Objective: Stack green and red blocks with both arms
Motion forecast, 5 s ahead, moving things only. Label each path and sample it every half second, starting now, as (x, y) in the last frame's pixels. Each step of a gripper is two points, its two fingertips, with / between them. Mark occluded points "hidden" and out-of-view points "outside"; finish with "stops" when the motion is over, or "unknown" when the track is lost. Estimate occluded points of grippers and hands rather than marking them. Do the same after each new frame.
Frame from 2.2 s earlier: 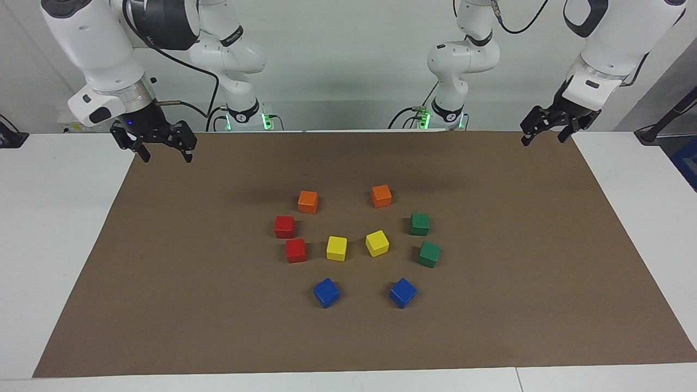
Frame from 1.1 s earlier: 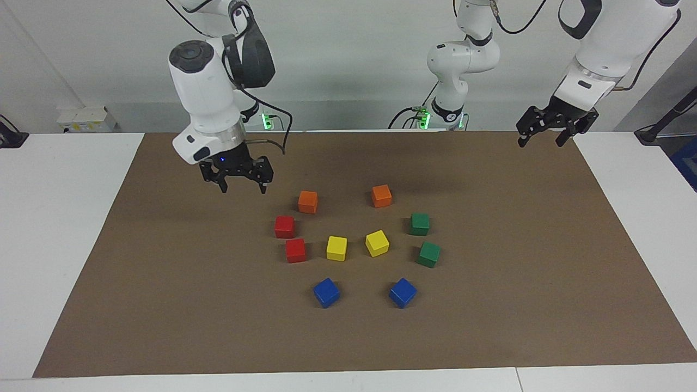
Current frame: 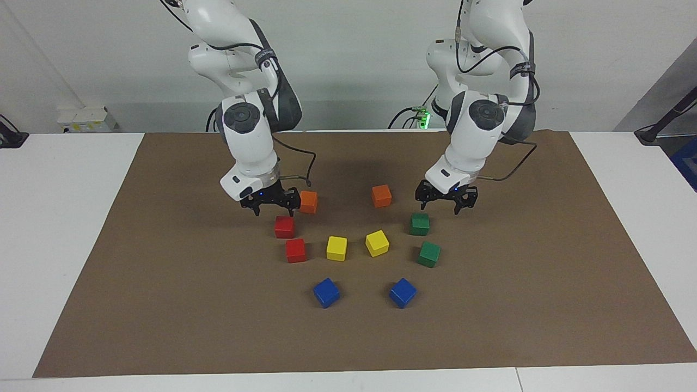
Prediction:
red block: (284, 226) (284, 226) (284, 227) (284, 228) (251, 235) (178, 250) (187, 255) stops
green block: (419, 224) (419, 224) (419, 224) (419, 224) (423, 226) (470, 216) (530, 195) (533, 200) (526, 206) stops
robot's left gripper: (425, 208)/(455, 212) (407, 221)/(437, 225) (407, 225)/(435, 229) (407, 225)/(433, 229) (414, 228)/(430, 230) (463, 216)/(480, 215) (520, 196)/(538, 196) (523, 202)/(539, 202) (515, 211)/(531, 210) stops
robot's right gripper: (259, 214)/(291, 215) (262, 220)/(292, 222) (267, 226)/(296, 228) (274, 230)/(298, 231) (245, 237)/(263, 237) (171, 254)/(190, 253) (181, 258)/(199, 256) (182, 259)/(201, 257) (171, 253)/(204, 249) (195, 227)/(233, 225) (261, 241)/(297, 239)

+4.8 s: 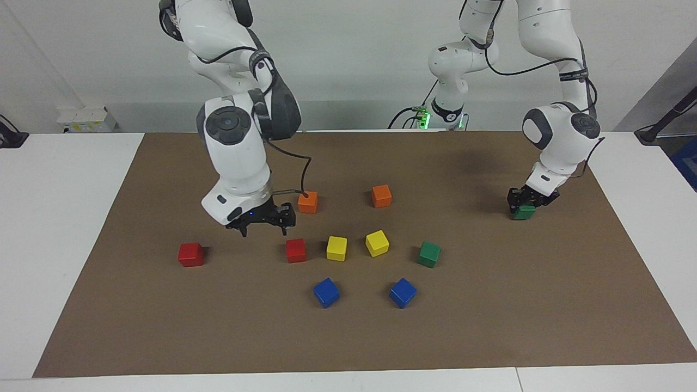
red block: (295, 250) (295, 250) (295, 250) (295, 250) (286, 250) (264, 249) (187, 248) (179, 251) (181, 250) (172, 249) (174, 252)
green block: (429, 254) (429, 254) (429, 254) (429, 254) (429, 254) (429, 254) (429, 254) (429, 254) (429, 254) (428, 255) (444, 251)
robot's left gripper: (514, 212)/(529, 211) (515, 212)/(530, 211) (514, 212)/(536, 211) (525, 209)/(554, 209) (498, 219)/(532, 222) (450, 234)/(483, 241) (418, 244)/(449, 254) (417, 250)/(447, 262) (416, 249)/(445, 261) (420, 253)/(437, 260) (434, 249)/(452, 255)
robot's right gripper: (246, 234)/(283, 232) (274, 250)/(308, 249) (279, 257)/(312, 256) (281, 258)/(312, 257) (284, 256)/(310, 255) (256, 254)/(276, 254) (180, 252)/(201, 251) (171, 258)/(191, 256) (174, 256)/(194, 255) (165, 255)/(185, 254) (167, 257)/(187, 256)

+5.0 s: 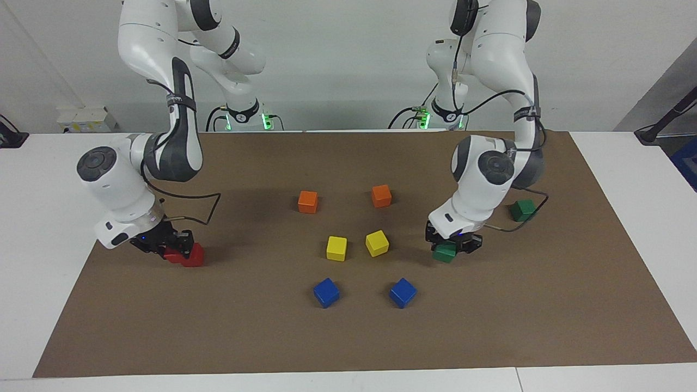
green block: (444, 250) (514, 214) (542, 197) (545, 197) (538, 202) stops
robot's left gripper: (435, 249)/(453, 254) (502, 214)/(521, 214) (534, 193)/(551, 194) (532, 199)/(549, 199) (526, 204)/(543, 204) (526, 205)/(542, 205) (525, 206)/(542, 205) (519, 203)/(547, 202) (533, 199)/(562, 199) (549, 192)/(579, 188) (551, 167)/(583, 164)
robot's right gripper: (167, 257)/(187, 256) (170, 255)/(190, 254) (172, 253)/(192, 253) (172, 255)/(191, 254) (172, 255)/(192, 254) (172, 254)/(192, 253) (172, 254)/(192, 253) (168, 253)/(196, 252) (163, 250)/(196, 249) (149, 213)/(186, 211) (145, 176)/(185, 174)

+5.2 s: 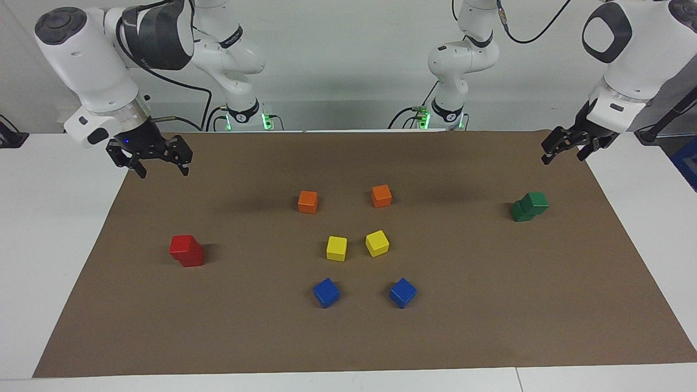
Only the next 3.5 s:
robot's left gripper: (548, 161)/(580, 157) (540, 159)/(574, 156) (538, 158)/(572, 156) (542, 150)/(577, 147) stops
robot's right gripper: (146, 175)/(185, 172) (144, 168)/(184, 166) (141, 166)/(181, 164) stops

